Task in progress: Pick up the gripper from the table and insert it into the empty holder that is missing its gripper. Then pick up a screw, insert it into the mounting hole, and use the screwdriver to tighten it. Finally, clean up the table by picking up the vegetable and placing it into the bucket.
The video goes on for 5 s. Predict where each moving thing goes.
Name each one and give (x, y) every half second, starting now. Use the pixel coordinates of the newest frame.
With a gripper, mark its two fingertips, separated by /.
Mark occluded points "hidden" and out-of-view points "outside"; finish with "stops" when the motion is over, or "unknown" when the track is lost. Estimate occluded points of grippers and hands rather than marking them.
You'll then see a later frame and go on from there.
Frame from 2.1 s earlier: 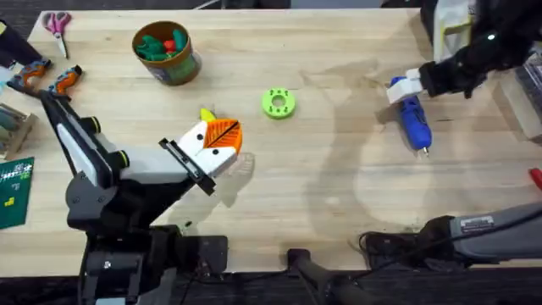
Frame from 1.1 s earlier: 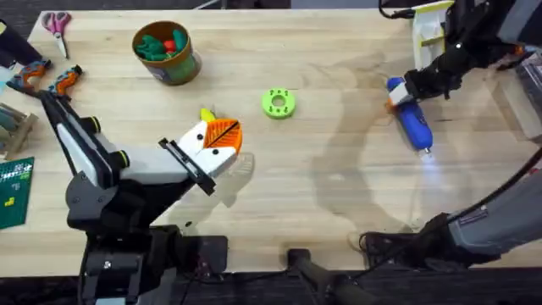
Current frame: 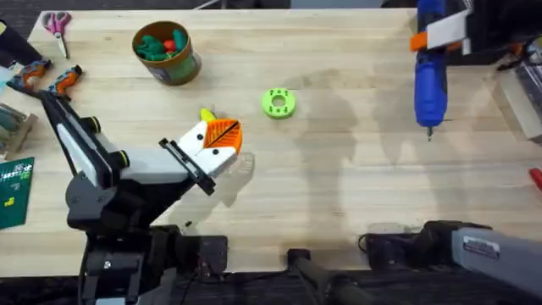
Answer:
blue electric screwdriver: (431, 59) (391, 55) (320, 38) (264, 32) (220, 42) (175, 52) (157, 57) (158, 59) stops
right gripper: (412, 46)/(426, 45) (374, 42)/(385, 39) (305, 28)/(314, 19) (247, 21)/(258, 1) (197, 34)/(214, 3) (147, 48)/(169, 5) (128, 55)/(153, 8) (130, 57)/(154, 11) (130, 59)/(154, 14) (131, 60)/(154, 17) (131, 62)/(153, 19)

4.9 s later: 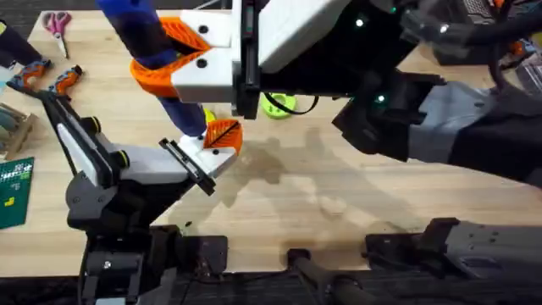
blue electric screwdriver: (158, 62) (153, 55) (161, 26) (285, 28) (340, 53) (341, 68) stops
left gripper: (237, 121)/(240, 125) (237, 121)/(240, 124) (236, 120)/(240, 124) (236, 120)/(240, 124) (236, 120)/(240, 124) (236, 120)/(240, 124) (236, 120)/(240, 124) (226, 120)/(242, 128) (207, 120)/(246, 136) (187, 129)/(230, 129) (167, 138)/(213, 121)
right gripper: (131, 62)/(153, 19) (121, 49)/(144, 16) (115, 6)/(140, 1) (268, 37)/(286, 9) (331, 61)/(337, 43) (331, 78)/(336, 58) (322, 79)/(339, 50) (328, 90)/(358, 60) (346, 110)/(390, 87) (374, 103)/(423, 93) (403, 95)/(455, 99)

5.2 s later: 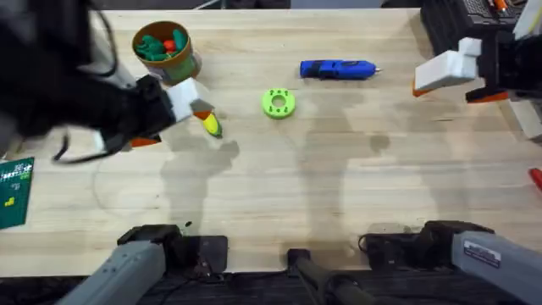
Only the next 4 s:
yellow toy corn: (210, 123) (210, 123) (210, 123) (207, 117) (190, 67) (164, 25) (162, 31) (164, 40) (164, 40)
left gripper: (159, 141)/(207, 118) (179, 138)/(219, 117) (195, 134)/(226, 117) (201, 118)/(213, 114) (183, 65)/(195, 61) (157, 21)/(171, 18) (149, 29)/(173, 21) (137, 43)/(177, 29) (123, 47)/(169, 32)

